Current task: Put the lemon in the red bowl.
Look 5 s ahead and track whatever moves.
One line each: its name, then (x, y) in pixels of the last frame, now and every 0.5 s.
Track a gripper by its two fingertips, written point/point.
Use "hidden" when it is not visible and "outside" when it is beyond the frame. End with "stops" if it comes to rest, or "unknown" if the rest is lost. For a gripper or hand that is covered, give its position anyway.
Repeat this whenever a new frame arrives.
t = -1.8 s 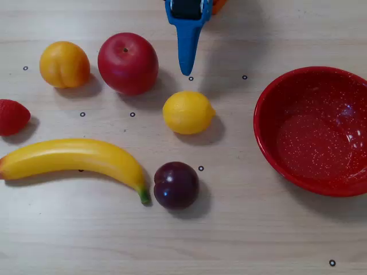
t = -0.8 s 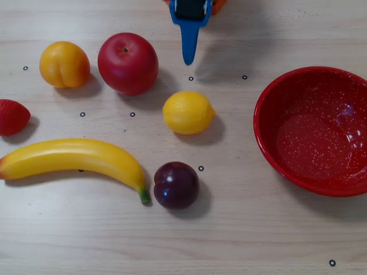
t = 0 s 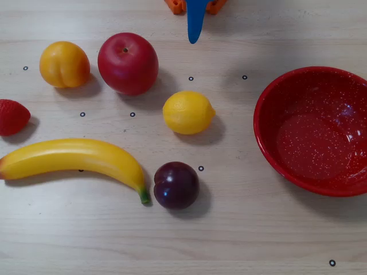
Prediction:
blue gripper: (193, 42)/(193, 36) (193, 49)/(194, 30) (183, 79)/(185, 45) (185, 105)/(187, 61) (186, 126)/(188, 74) (186, 141)/(188, 85) (186, 153)/(188, 93) (187, 159)/(188, 97) (188, 162)/(189, 99) (190, 164)/(190, 101) (189, 159)/(190, 101)

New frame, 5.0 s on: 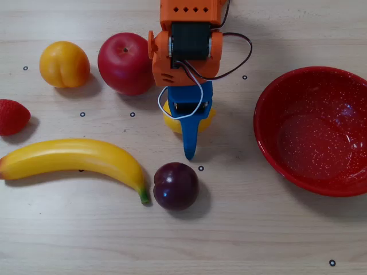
yellow lemon: (188, 113) (188, 113) (187, 92) (187, 71) (206, 67) (256, 90) (306, 113) (335, 131) (333, 145) (331, 158) (329, 161)
blue gripper: (189, 159)/(190, 101) (189, 156)/(190, 101) (186, 131)/(188, 80) (183, 107)/(186, 60) (206, 99)/(203, 58) (267, 116)/(246, 85) (329, 133)/(290, 112) (343, 130)/(301, 113) (287, 97)/(262, 77) (230, 65)/(223, 42) (199, 69)/(198, 56)

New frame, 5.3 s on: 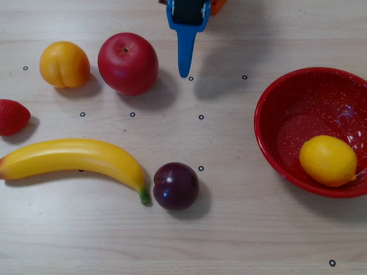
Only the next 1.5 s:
blue gripper: (183, 76)/(185, 72) (196, 77)/(196, 74) stops

